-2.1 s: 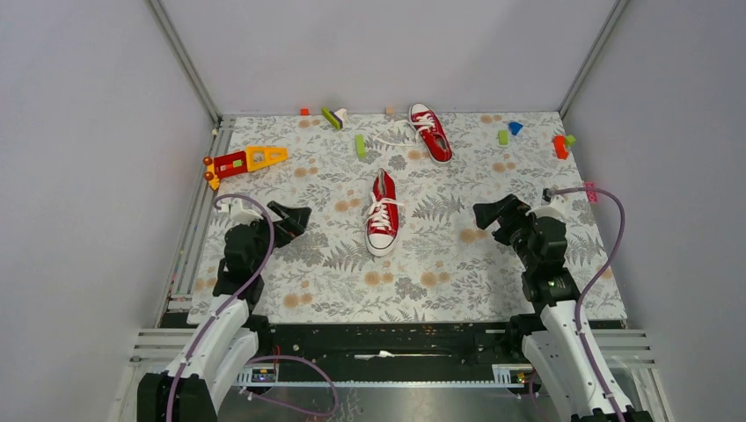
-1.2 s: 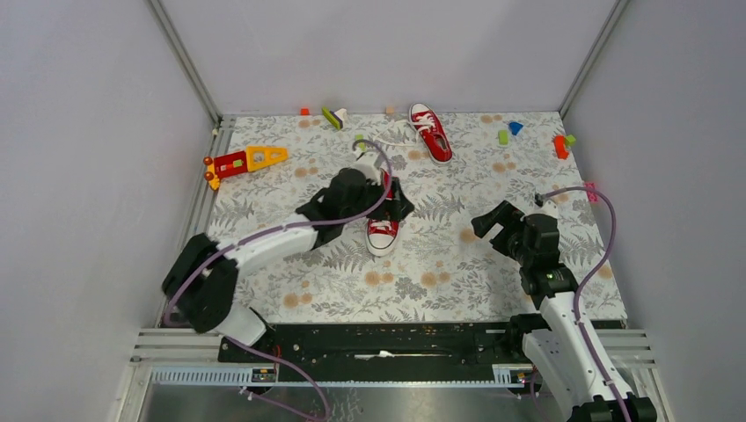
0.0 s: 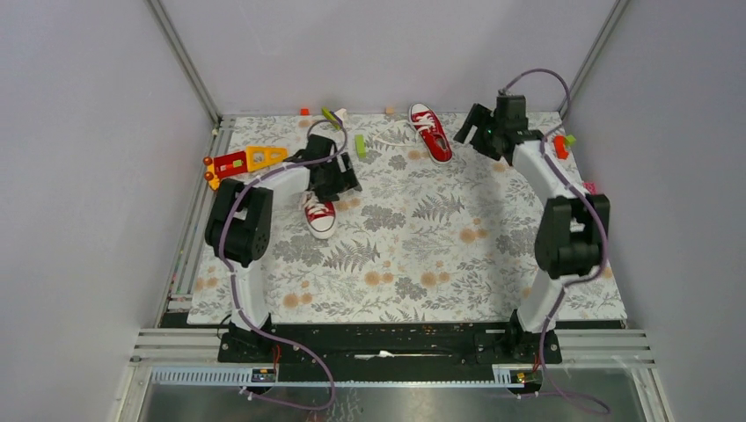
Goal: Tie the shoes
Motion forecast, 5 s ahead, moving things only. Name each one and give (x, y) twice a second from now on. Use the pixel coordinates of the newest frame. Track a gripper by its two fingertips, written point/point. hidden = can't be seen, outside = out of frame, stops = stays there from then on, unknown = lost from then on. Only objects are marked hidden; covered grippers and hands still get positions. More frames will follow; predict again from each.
red sneaker with white laces: (317, 199) (301, 202) stops
red sneaker with white laces: (430, 133) (431, 133) (433, 137) (435, 167) (420, 228) (421, 228) (421, 227) (422, 222) (418, 215) stops
robot's left gripper: (336, 198)/(358, 188) (337, 206)/(360, 198) (331, 198)/(355, 190) (334, 213)/(357, 203) (344, 214)/(367, 207) (363, 195)/(388, 192) (390, 182)/(405, 179) (391, 209)/(395, 207) (373, 243)/(381, 241) (373, 233)/(384, 233) (372, 236)/(383, 238)
robot's right gripper: (455, 139)/(477, 149) (439, 136)/(460, 140) (446, 151)/(451, 151) (447, 175)/(448, 175) (441, 237)/(470, 236) (446, 240)/(470, 245) (435, 267)/(440, 268) (442, 239)/(446, 241) (419, 218)/(432, 222) (415, 230)/(431, 233) (412, 233)/(412, 233)

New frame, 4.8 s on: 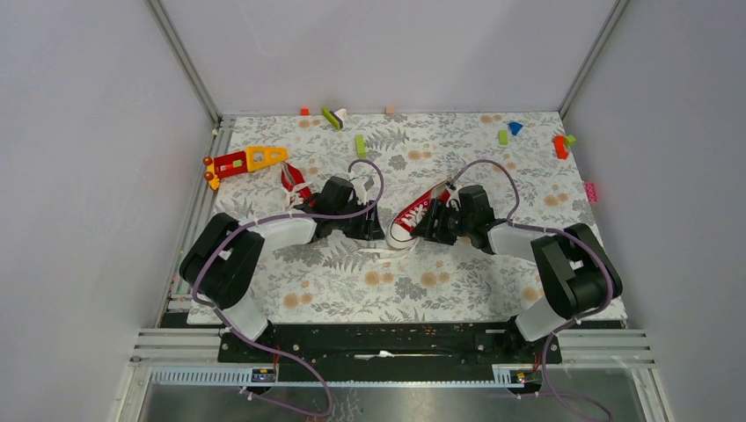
red sneaker with white laces: (420, 215) (418, 215) (417, 216) (419, 216) (422, 216) (424, 215) (406, 215) (388, 231) stops
robot's left gripper: (372, 234)/(384, 236) (375, 240)/(386, 242) (385, 233)/(404, 242) (407, 230)/(409, 231) (400, 224)/(400, 224) (404, 225)/(404, 226) (411, 223)/(412, 223) (409, 216)/(409, 216) (401, 210)/(401, 210) (406, 202)/(406, 202) (400, 205)/(401, 205)
robot's right gripper: (411, 233)/(424, 236) (413, 227)/(413, 227) (409, 222)/(409, 222) (405, 217)/(408, 219) (442, 212)/(451, 218) (461, 224)/(461, 224) (430, 204)/(434, 206) (415, 209)/(423, 214) (413, 249)/(418, 251) (415, 245)/(420, 246) (404, 225)/(412, 223)

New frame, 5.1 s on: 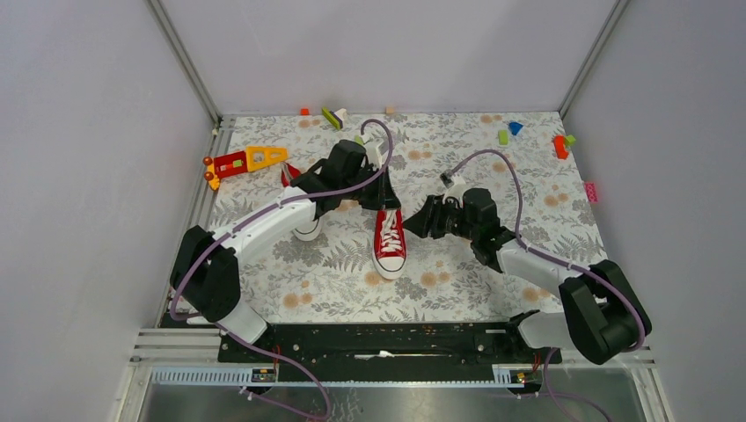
robot's left gripper: (400, 206)/(401, 206) (401, 207)/(402, 207) (399, 206)/(400, 206) (397, 207)/(400, 207) (397, 222)/(397, 222) (413, 235)/(413, 235) (428, 225)/(428, 225) (422, 227)/(428, 223) (394, 233)/(410, 233) (385, 209)/(400, 216) (388, 219)/(400, 229)
robot's right gripper: (402, 224)/(410, 222) (388, 217)/(395, 213) (387, 213)/(392, 210) (404, 212)/(404, 212) (409, 204)/(409, 204) (410, 203)/(410, 203) (400, 187)/(400, 187) (398, 176)/(398, 176) (412, 184)/(412, 184) (417, 223)/(417, 223) (409, 239)/(409, 239)

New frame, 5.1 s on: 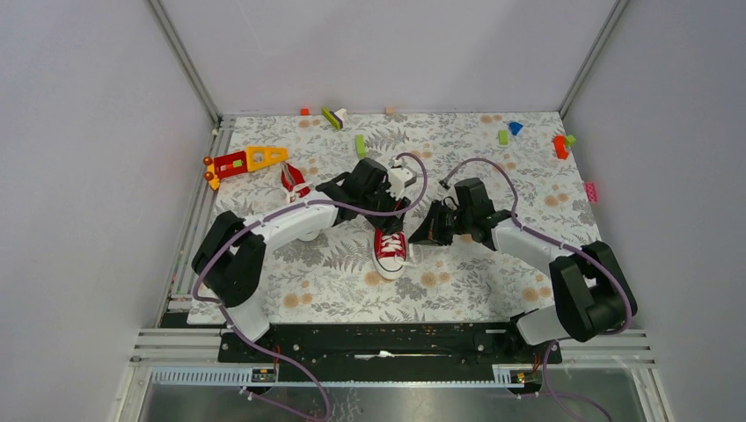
robot's left gripper: (390, 218)/(401, 228) (394, 222)/(401, 233) (395, 228)/(395, 228) (393, 222)/(393, 222) (393, 222)/(393, 222) (395, 219)/(395, 219) (389, 221)/(391, 222) (364, 217)/(372, 217) (369, 216)/(376, 215) (375, 217)/(383, 215) (385, 215)/(385, 215)
robot's right gripper: (409, 240)/(409, 240) (407, 238)/(407, 238) (403, 238)/(403, 238) (398, 241)/(398, 241) (393, 229)/(393, 229) (387, 215)/(387, 215) (381, 211)/(381, 211) stops

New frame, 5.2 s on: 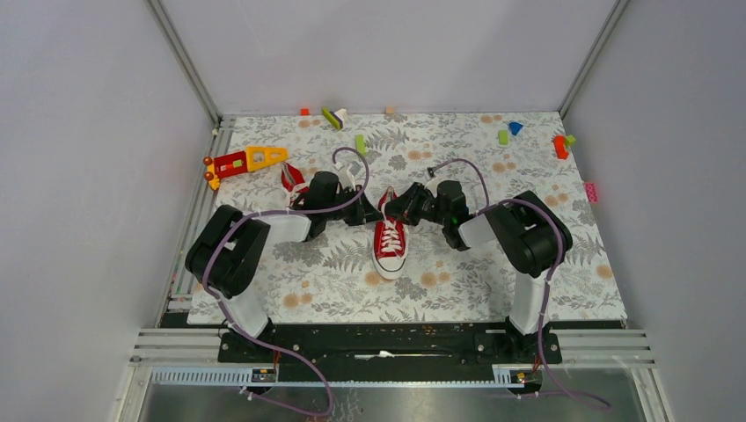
robot's left gripper: (382, 217)/(383, 217) (365, 218)/(365, 218) (351, 214)/(352, 214) (345, 218)/(346, 218) (327, 222)/(327, 222) (325, 227)/(326, 227) (319, 230)/(320, 230) (333, 213)/(352, 216) (350, 209)/(369, 224) (358, 214)/(372, 227) (365, 222)/(365, 222)
robot's right gripper: (379, 208)/(381, 209) (387, 210)/(391, 214) (405, 229)/(417, 231) (404, 247)/(411, 249) (417, 235)/(417, 235) (477, 229)/(477, 229) (470, 227)/(476, 230) (433, 223)/(450, 224) (430, 222)/(448, 222) (430, 225)/(447, 225) (429, 227)/(444, 227)

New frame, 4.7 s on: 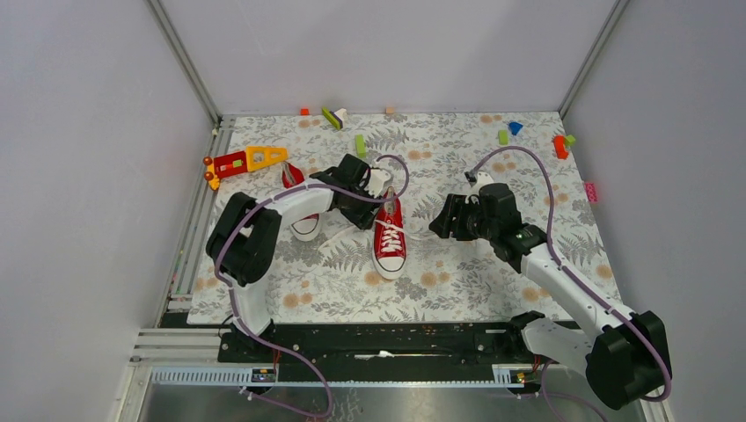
robot's left gripper: (360, 217)/(371, 226) (362, 219)/(362, 219) (372, 209)/(373, 210) (379, 206)/(379, 206) (378, 207)/(378, 207) (378, 209)/(378, 209) (370, 212)/(377, 213) (365, 212)/(387, 218) (376, 212)/(390, 216) (384, 212)/(384, 212) (387, 215)/(387, 215)
robot's right gripper: (430, 226)/(446, 226) (424, 228)/(438, 229) (388, 217)/(399, 215) (379, 209)/(389, 206) (376, 210)/(384, 207) (378, 208)/(379, 208) (380, 205)/(380, 205) stops

